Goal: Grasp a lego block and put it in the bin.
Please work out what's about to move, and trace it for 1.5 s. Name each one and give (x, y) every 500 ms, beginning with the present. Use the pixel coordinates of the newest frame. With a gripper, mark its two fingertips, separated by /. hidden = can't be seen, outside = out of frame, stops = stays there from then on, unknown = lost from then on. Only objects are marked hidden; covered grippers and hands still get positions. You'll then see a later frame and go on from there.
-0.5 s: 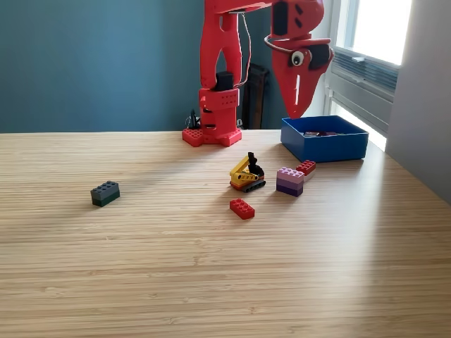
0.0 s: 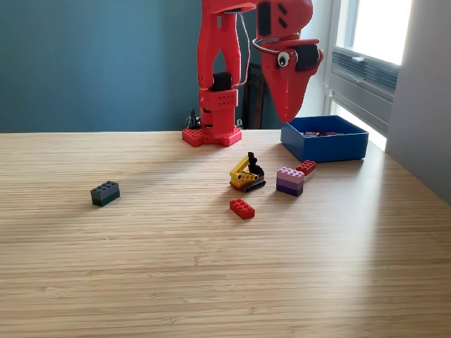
gripper: (286, 124)/(286, 124) (277, 129)/(277, 129) (255, 143)/(255, 143) (284, 140)/(284, 140)

